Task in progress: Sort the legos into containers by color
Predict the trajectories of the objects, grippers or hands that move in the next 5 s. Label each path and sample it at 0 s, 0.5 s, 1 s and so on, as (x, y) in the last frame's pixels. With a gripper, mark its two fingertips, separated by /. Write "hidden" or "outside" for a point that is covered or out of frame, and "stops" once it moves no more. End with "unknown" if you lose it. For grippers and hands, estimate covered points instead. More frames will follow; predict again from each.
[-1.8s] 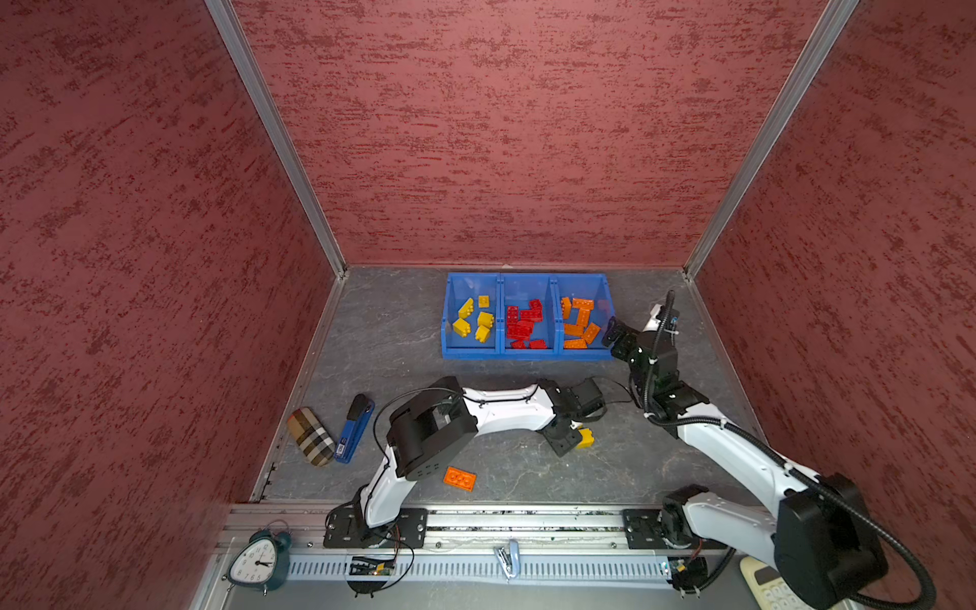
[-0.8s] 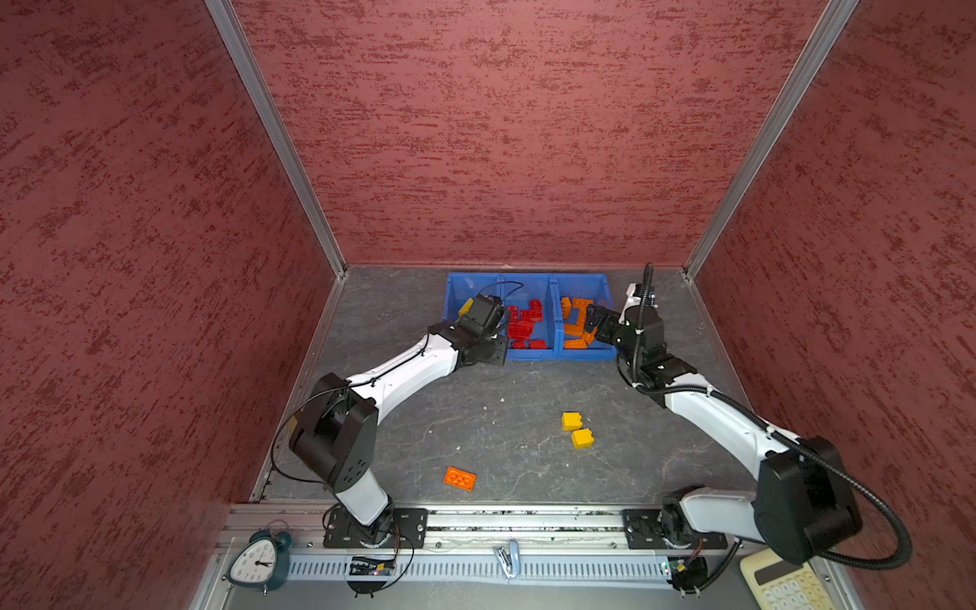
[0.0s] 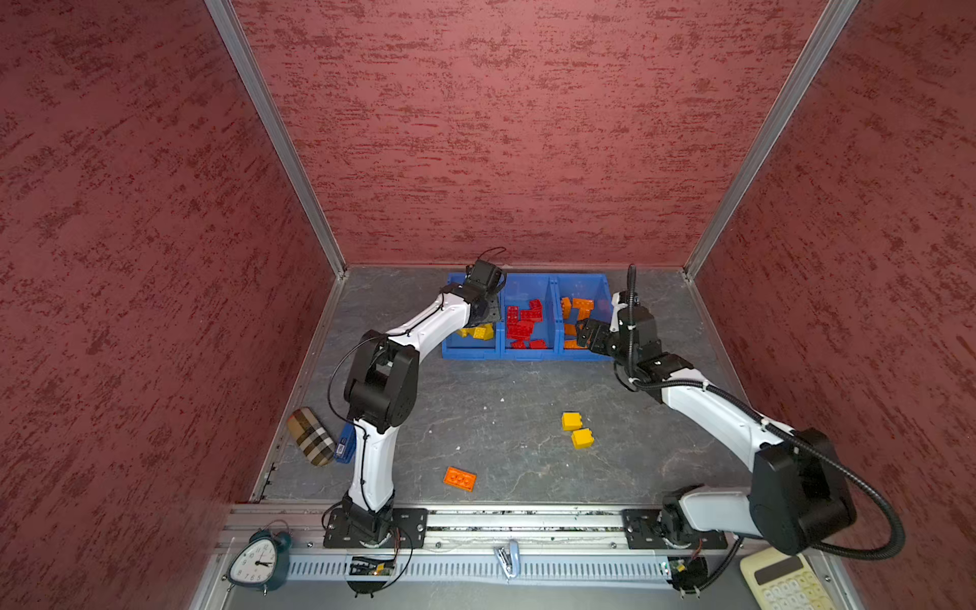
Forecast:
yellow lego brick: (572, 421) (572, 421) (572, 421) (572, 421) hidden hidden hidden hidden hidden (468, 343) (468, 343)
robot's left gripper: (472, 314)/(493, 312) (474, 321)/(510, 318) (543, 353)/(576, 375) (571, 392)/(589, 415) (573, 403)/(587, 423) (569, 412)/(579, 428) (549, 403)/(557, 412) (492, 341)/(503, 344) (469, 314)/(483, 314) (469, 317)/(490, 316) (423, 324)/(461, 313)
robot's right gripper: (578, 323)/(611, 331) (579, 348)/(611, 357) (597, 355)/(626, 367) (623, 373)/(651, 394) (618, 376)/(646, 396) (616, 377)/(644, 397) (589, 367)/(613, 379) (543, 370)/(567, 371) (528, 384)/(554, 374) (517, 404)/(539, 382) (480, 452)/(487, 413)

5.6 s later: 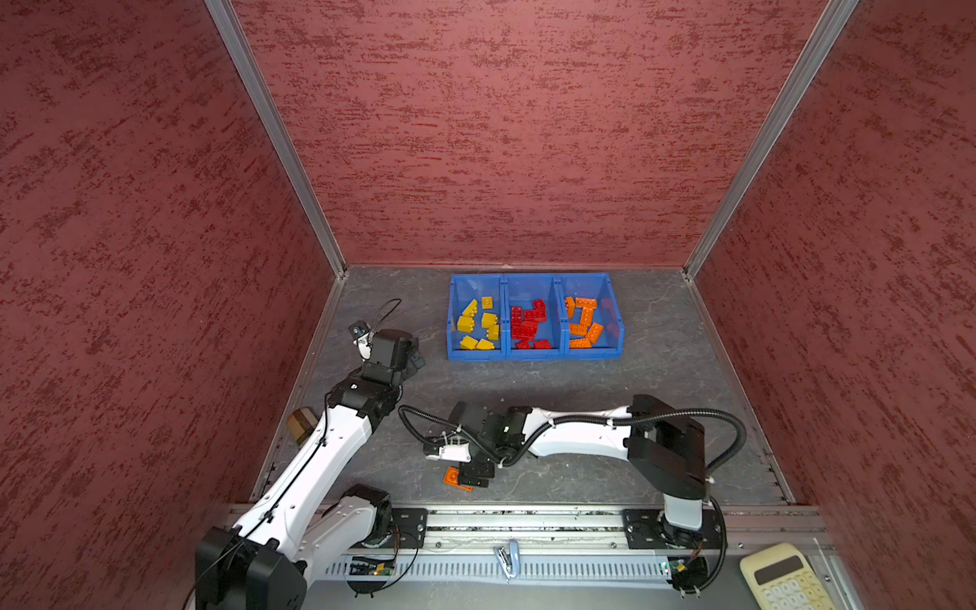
long orange lego brick: (459, 479) (464, 477) (500, 448) (518, 423) (527, 397) (530, 376) (523, 378) (518, 381) (518, 380) (522, 375) (549, 352)
robot's left gripper: (371, 369)/(407, 348) (358, 394)/(389, 365) (392, 384)/(424, 361) (428, 368)/(462, 352) (443, 376)/(476, 362) (503, 378)/(524, 372) (519, 374)/(530, 371) (520, 376)/(526, 376) (519, 373)/(525, 373) (518, 374)/(524, 374) (519, 369)/(530, 369)
robot's right gripper: (461, 480)/(462, 444) (465, 482)/(464, 459) (496, 456)/(497, 441) (518, 432)/(522, 416) (526, 407)/(533, 394) (529, 381)/(538, 369) (522, 383)/(530, 371) (521, 385)/(529, 373) (522, 382)/(537, 362) (516, 394)/(531, 369) (518, 377)/(524, 367)

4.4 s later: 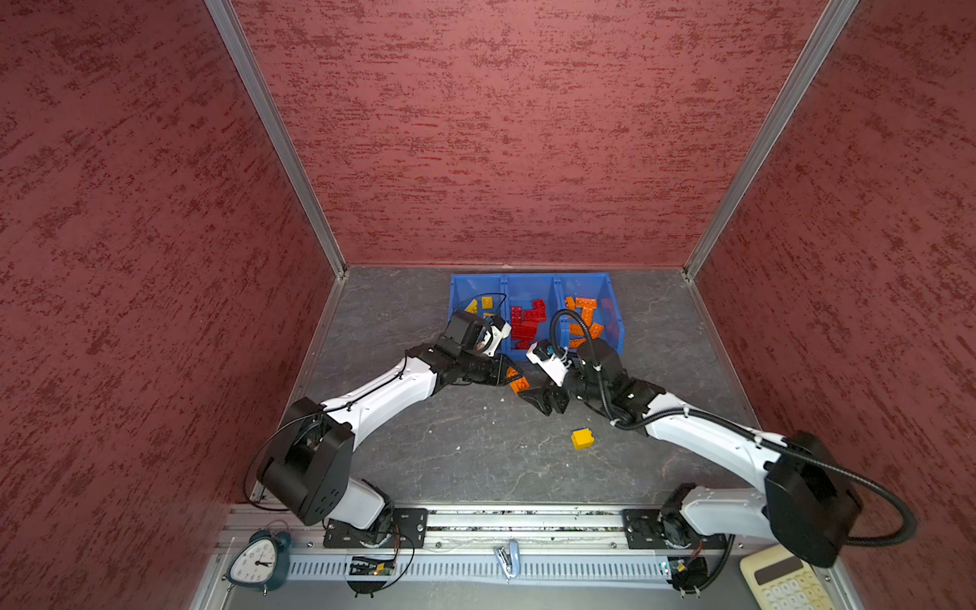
yellow lego brick: (583, 438) (583, 438) (583, 438) (583, 438) (583, 438) hidden hidden hidden (476, 335) hidden (474, 334)
long orange lego brick: (517, 380) (544, 357) (578, 332) (585, 323) (579, 324) stops
robot's left gripper: (516, 375)/(522, 375) (521, 369)/(527, 369) (525, 372)/(553, 377) (567, 399)/(590, 428) (579, 423)/(590, 449) (582, 432)/(586, 443) (544, 400)/(553, 408) (490, 336)/(500, 337) (480, 316)/(491, 314) (468, 319)/(499, 317) (368, 353)/(409, 342)
robot's right gripper: (520, 392)/(534, 367) (516, 379)/(522, 370) (569, 342)/(579, 337) (582, 311)/(592, 311) (575, 304)/(601, 305) (596, 315)/(631, 317) (596, 325)/(629, 328) (592, 314)/(623, 319) (593, 314)/(624, 320) (609, 314)/(643, 324) (659, 339)/(699, 354)

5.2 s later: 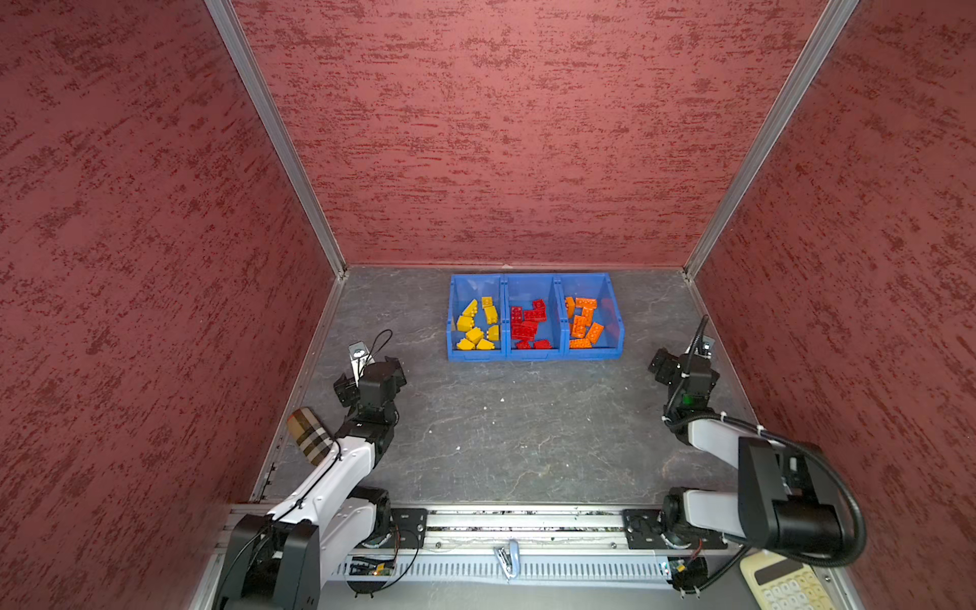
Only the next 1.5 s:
robot's left gripper: (347, 374)/(386, 359) (374, 345)/(410, 339) stops
robot's right gripper: (663, 349)/(700, 365) (637, 341)/(672, 346) (633, 341)/(668, 344) (629, 341)/(664, 341)

